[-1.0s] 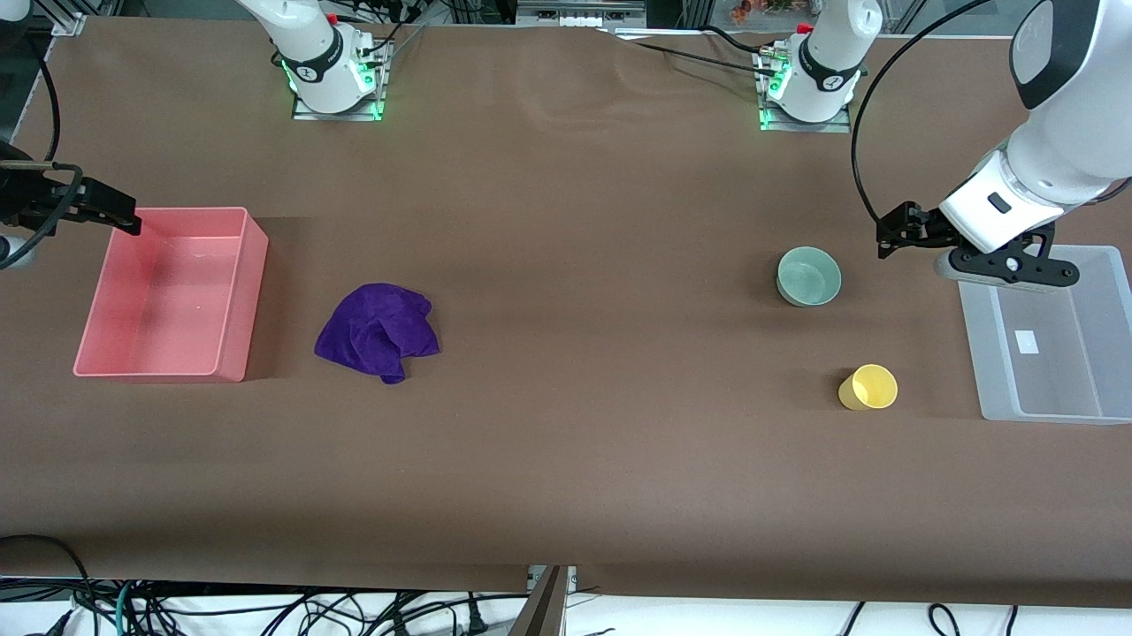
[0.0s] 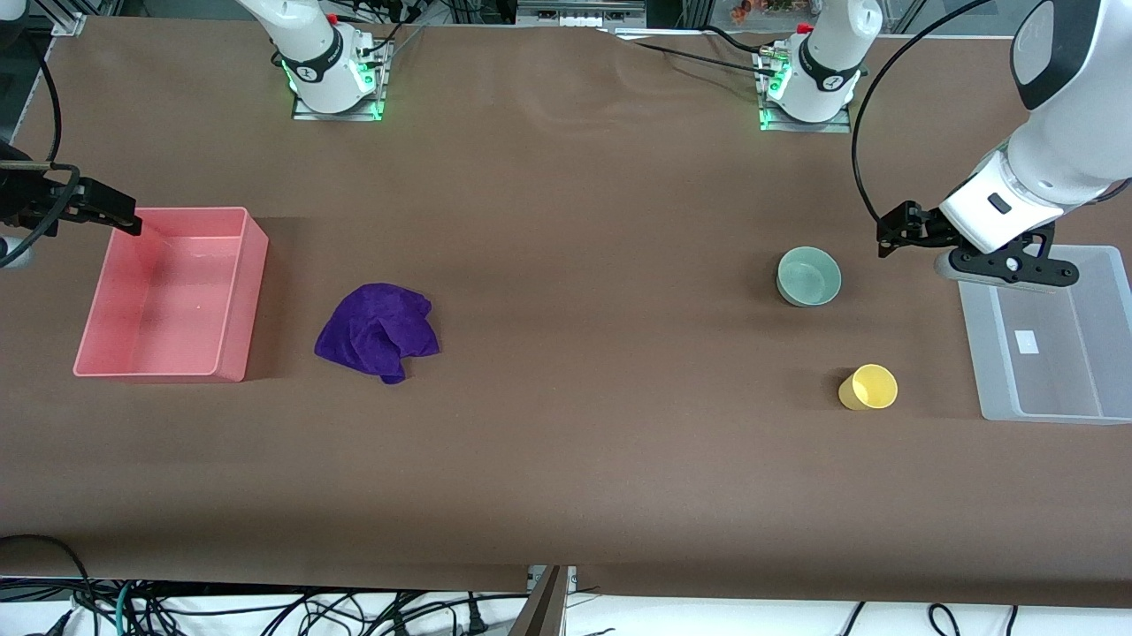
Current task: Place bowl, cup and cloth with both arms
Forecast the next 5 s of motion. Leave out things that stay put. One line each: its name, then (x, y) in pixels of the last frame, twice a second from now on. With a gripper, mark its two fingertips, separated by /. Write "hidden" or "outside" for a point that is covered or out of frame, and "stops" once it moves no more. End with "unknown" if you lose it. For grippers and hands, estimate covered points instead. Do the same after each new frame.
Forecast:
purple cloth: (377, 330) (377, 330) (377, 330) (377, 330) (377, 330) (377, 330) (377, 331) (379, 333) (305, 332) (237, 322) (195, 309)
green bowl: (808, 276) (808, 276) (808, 276) (808, 276) (808, 276) (808, 276) (807, 277) (859, 273) (987, 273) (1039, 290) (1039, 316)
robot's left gripper: (882, 251)/(948, 261) (881, 251)/(947, 261) (880, 250)/(945, 260) (847, 255)/(906, 265) (805, 280)/(853, 288) (808, 281)/(851, 293) (818, 288)/(836, 293) (858, 285)/(859, 285) (1024, 285)/(1026, 285) (1069, 323)/(1071, 324) (1066, 341)/(1074, 344)
robot's right gripper: (59, 229)/(136, 228) (57, 229)/(134, 228) (62, 234)/(139, 233) (165, 281)/(228, 275) (291, 302)/(344, 290) (371, 312)/(416, 299) (385, 311)/(425, 300) (396, 314)/(404, 312) (302, 315)/(304, 315) (107, 276)/(109, 275) (113, 269)/(114, 268)

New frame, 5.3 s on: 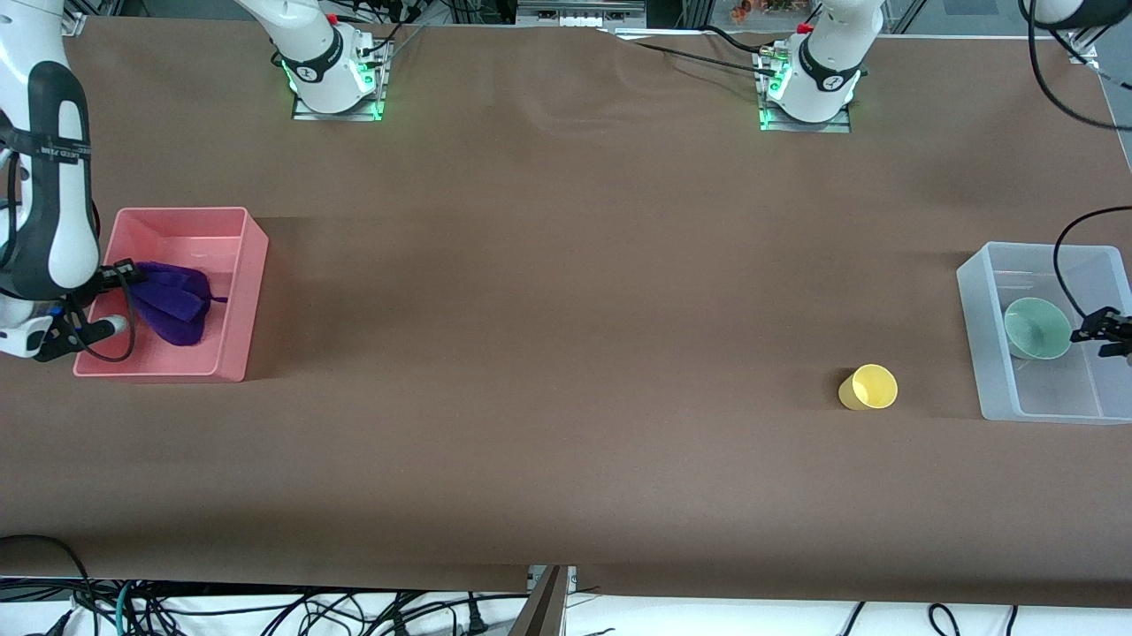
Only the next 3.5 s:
yellow cup: (868, 387) (868, 387) (868, 387) (878, 381) (963, 341) (1051, 303) (1042, 311) (1042, 316)
robot's left gripper: (1074, 337)/(1100, 350) (967, 351)/(1020, 373) (876, 383)/(911, 389) (879, 391)/(881, 391) (984, 339)/(986, 340) (1079, 312)/(1081, 313) (1057, 317)/(1074, 324) (1037, 302)/(1092, 328)
robot's right gripper: (136, 279)/(144, 275) (80, 291)/(129, 268) (89, 263)/(159, 252) (25, 265)/(105, 257) (44, 238)/(121, 237) (49, 231)/(125, 228) stops

